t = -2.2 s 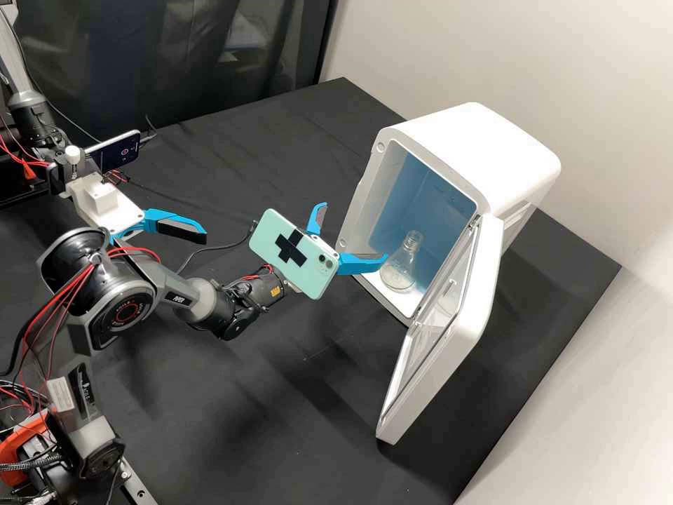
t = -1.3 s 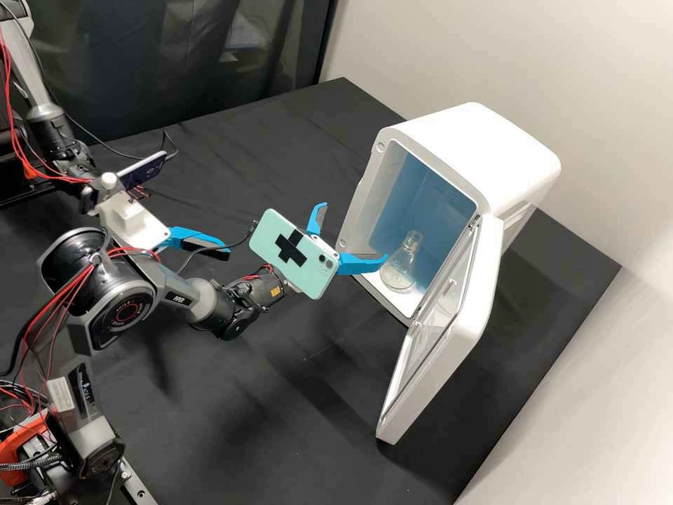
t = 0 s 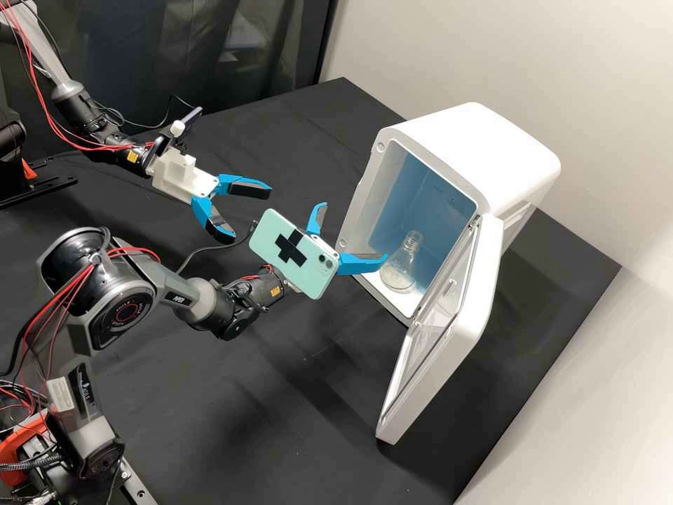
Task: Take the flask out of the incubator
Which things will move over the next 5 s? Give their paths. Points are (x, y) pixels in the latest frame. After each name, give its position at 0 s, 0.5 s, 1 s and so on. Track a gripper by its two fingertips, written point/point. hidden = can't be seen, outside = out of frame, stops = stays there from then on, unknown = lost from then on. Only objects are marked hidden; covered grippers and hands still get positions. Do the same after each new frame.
robot's right gripper: (383, 263)/(329, 213) (393, 267)/(343, 217) (411, 274)/(366, 222) (402, 259)/(358, 214) (395, 264)/(351, 225) (396, 264)/(351, 225) (393, 267)/(350, 220) (403, 270)/(359, 221) (416, 293)/(376, 240) (429, 284)/(390, 234) (433, 284)/(400, 231)

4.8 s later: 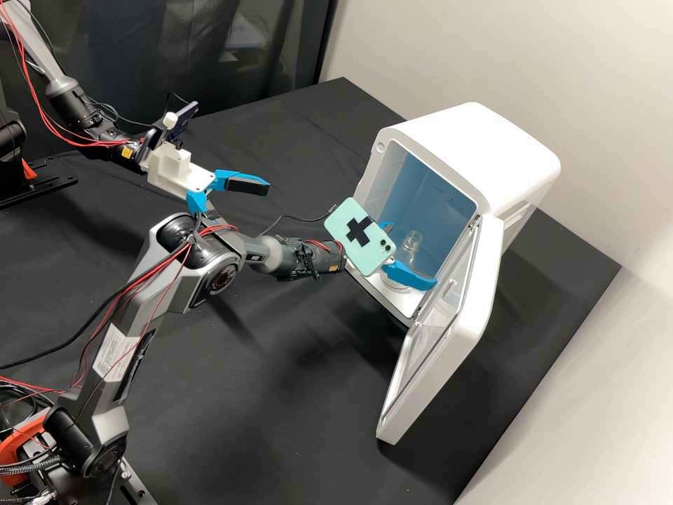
robot's right gripper: (431, 282)/(395, 231) (432, 283)/(398, 230) (418, 263)/(377, 214) (426, 259)/(387, 212) (422, 256)/(382, 215) (423, 259)/(384, 220) (424, 259)/(386, 222) (421, 264)/(384, 225) (417, 275)/(383, 228) (424, 283)/(391, 232) (430, 289)/(396, 238)

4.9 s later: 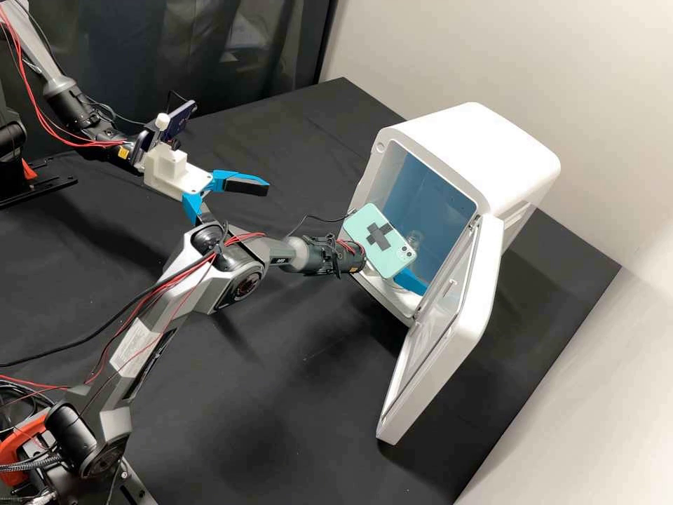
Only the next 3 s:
robot's right gripper: (430, 289)/(396, 238) (435, 282)/(399, 233) (441, 272)/(403, 225) (438, 272)/(399, 228) (422, 257)/(409, 242) stops

